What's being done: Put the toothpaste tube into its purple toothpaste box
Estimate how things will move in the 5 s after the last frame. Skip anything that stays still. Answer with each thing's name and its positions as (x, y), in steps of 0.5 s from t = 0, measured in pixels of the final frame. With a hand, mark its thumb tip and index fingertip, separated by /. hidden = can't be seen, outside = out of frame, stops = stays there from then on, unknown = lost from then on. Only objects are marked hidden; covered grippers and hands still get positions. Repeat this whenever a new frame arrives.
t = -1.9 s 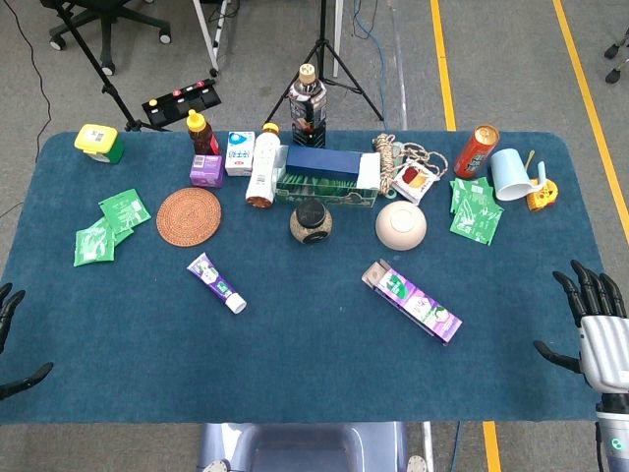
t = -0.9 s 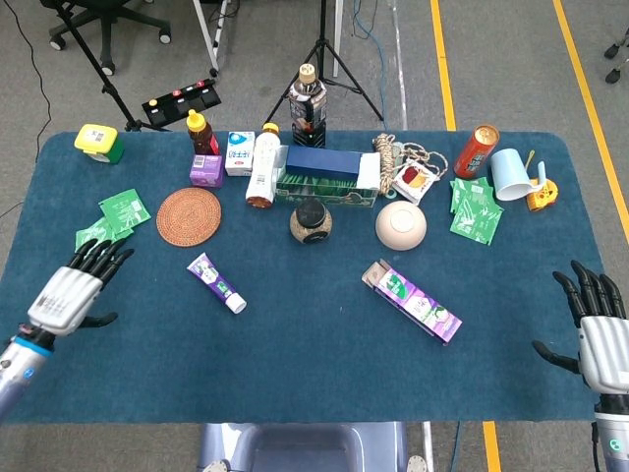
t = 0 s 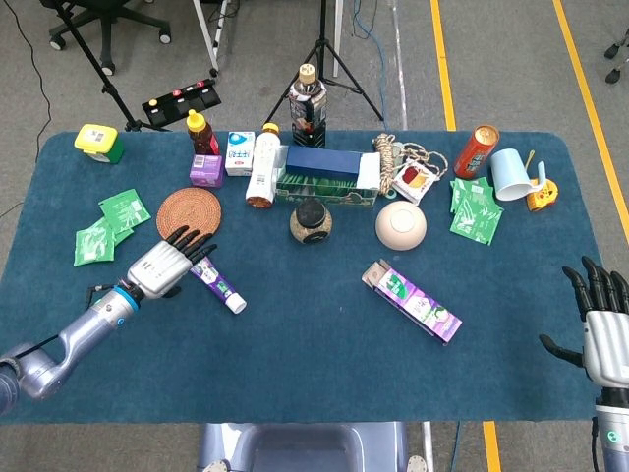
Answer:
purple toothpaste tube: (216, 282) (216, 282) (218, 282) (218, 280) (211, 276) (203, 269) (195, 260) (184, 252) (172, 247) (168, 247) (166, 248)
left robot hand: (181, 289)/(216, 246) (200, 289)/(237, 253) (213, 287)/(238, 264) (214, 285)/(232, 263) (206, 285)/(223, 262) (198, 279)/(212, 254) (191, 270)/(201, 246) (180, 264)/(188, 239) (170, 259)/(177, 235) (166, 258)/(173, 235) (165, 259)/(171, 236)
right robot hand: (540, 336)/(563, 267) (540, 337)/(561, 267) (541, 337)/(563, 268) (539, 338)/(562, 269) (536, 340)/(557, 270) (506, 346)/(513, 277) (463, 345)/(460, 275) (428, 348)/(427, 278) (421, 336)/(426, 272) (426, 327)/(429, 276) (429, 321)/(428, 281)

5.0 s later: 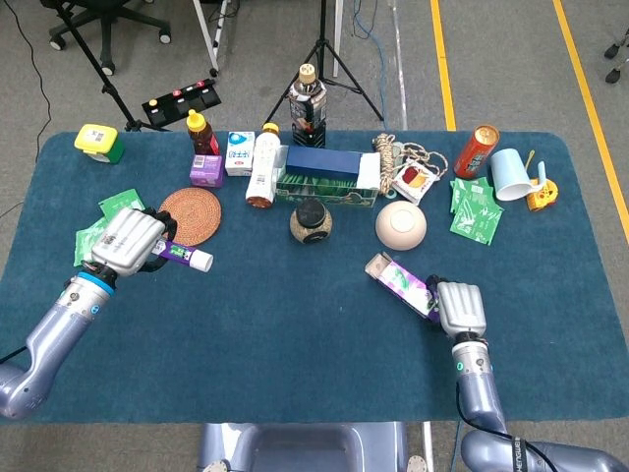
purple toothpaste tube: (166, 248) (168, 254) (203, 277) (231, 293) (249, 299) (254, 298) (259, 295) (265, 297) (268, 298) (267, 295) (274, 296)
purple toothpaste box: (414, 294) (391, 296) (360, 318) (347, 325) (340, 326) (340, 323) (338, 324) (336, 321) (333, 318) stops
left robot hand: (165, 259)/(171, 236) (168, 264)/(173, 242) (200, 287)/(208, 264) (226, 302)/(239, 279) (243, 307)/(256, 284) (248, 306)/(261, 282) (253, 303)/(265, 280) (259, 305)/(270, 281) (263, 307)/(274, 282) (263, 305)/(275, 279) (268, 307)/(281, 280)
right robot hand: (429, 321)/(428, 281) (415, 325)/(406, 282) (389, 340)/(374, 300) (379, 348)/(362, 306) (372, 350)/(356, 308) (373, 348)/(357, 306) (370, 349)/(356, 307) (368, 348)/(354, 305) (365, 346)/(353, 303) stops

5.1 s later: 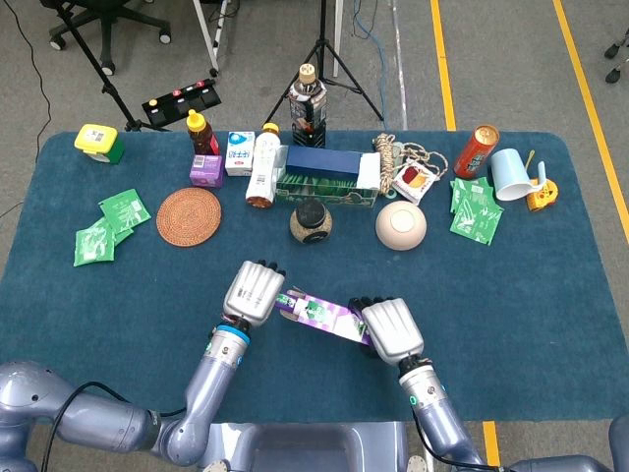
purple toothpaste tube: (275, 297) (281, 299) (288, 298) (287, 287) (301, 278) (332, 279) hidden hidden hidden hidden hidden
purple toothpaste box: (328, 317) (326, 316) (325, 317) (328, 313) (336, 300) (342, 287) (351, 285) (355, 291) (357, 294) stops
left robot hand: (269, 308)/(282, 280) (277, 310)/(290, 281) (286, 309)/(300, 279) (293, 306)/(307, 266) (287, 292)/(310, 237) (208, 265)/(220, 196) (167, 265)/(171, 192) (152, 265)/(152, 195) (144, 265)/(142, 195) (139, 267)/(136, 197) (116, 294)/(105, 222)
right robot hand: (360, 346)/(350, 304) (356, 345)/(346, 303) (350, 344)/(341, 302) (352, 340)/(344, 298) (358, 331)/(355, 290) (363, 320)/(361, 279) (370, 313)/(366, 274) (380, 311)/(366, 276) (388, 313)/(364, 273) (397, 319)/(365, 264) (424, 318)/(402, 253)

